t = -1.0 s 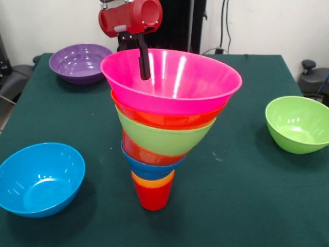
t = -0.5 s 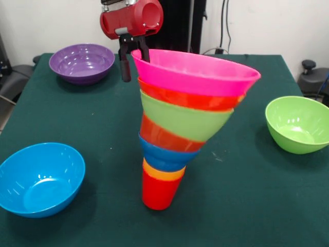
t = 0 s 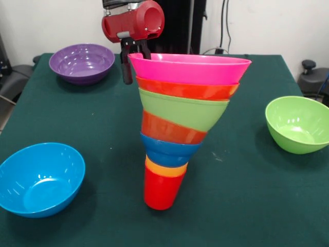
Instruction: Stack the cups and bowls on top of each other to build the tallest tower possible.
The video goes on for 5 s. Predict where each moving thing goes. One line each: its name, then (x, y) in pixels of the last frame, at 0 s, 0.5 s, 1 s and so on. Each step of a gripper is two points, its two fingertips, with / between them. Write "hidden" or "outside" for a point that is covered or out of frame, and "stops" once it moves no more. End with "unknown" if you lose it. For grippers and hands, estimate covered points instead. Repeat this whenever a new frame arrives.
large pink bowl: (189, 77) (188, 78) (185, 78) (186, 82) (197, 88) (208, 92) (206, 93) (199, 93) (192, 93) (189, 93) (188, 92)
wide red-orange bowl: (186, 92) (186, 93) (183, 93) (184, 98) (193, 106) (202, 111) (200, 112) (195, 112) (188, 113) (186, 113) (184, 112)
pale green bowl: (182, 109) (181, 110) (179, 111) (180, 115) (188, 122) (195, 127) (193, 128) (188, 129) (182, 129) (181, 129) (179, 129)
small orange bowl: (173, 128) (172, 129) (170, 130) (171, 135) (176, 142) (182, 147) (181, 148) (176, 148) (171, 149) stops
small dark blue bowl: (170, 150) (169, 151) (167, 152) (168, 155) (173, 161) (178, 164) (177, 165) (173, 165) (168, 166) stops
orange cup: (163, 178) (163, 179) (162, 180) (163, 182) (165, 186) (167, 188) (167, 188) (165, 189) (163, 189) stops
red cup: (162, 186) (162, 187) (162, 188) (162, 190) (164, 192) (165, 194) (165, 195) (164, 195) (162, 195) stops
gripper: (147, 84)/(132, 84) (146, 84)/(131, 84) (141, 85)/(126, 84) (140, 85)/(124, 84) (156, 97)/(137, 96) (165, 100)/(145, 99) (162, 100)/(142, 100) (154, 102)/(135, 101) (144, 102)/(125, 101) (142, 102)/(123, 101) (140, 102)/(121, 101)

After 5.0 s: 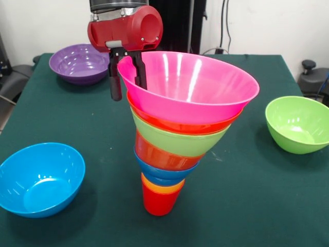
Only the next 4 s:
large pink bowl: (188, 92) (186, 92) (184, 92) (184, 91) (182, 88) (179, 86) (177, 85) (176, 85) (171, 83)
wide red-orange bowl: (184, 112) (182, 112) (181, 112) (181, 111) (179, 108) (176, 105) (174, 105) (173, 105) (169, 103)
pale green bowl: (179, 129) (178, 129) (177, 128) (176, 127) (175, 125) (172, 122) (171, 123) (170, 123) (167, 121)
small orange bowl: (169, 149) (168, 149) (168, 148) (167, 147) (166, 145) (165, 143) (164, 144) (163, 144) (160, 143)
small dark blue bowl: (166, 165) (165, 165) (164, 165) (164, 164) (164, 163) (162, 162) (161, 162) (161, 162) (159, 161)
gripper: (138, 102)/(120, 101) (136, 102)/(118, 101) (136, 102)/(117, 101) (135, 101)/(116, 100) (135, 94)/(117, 92) (131, 86)/(112, 84) (131, 84)/(112, 83) (130, 84)/(111, 83) (122, 85)/(103, 82)

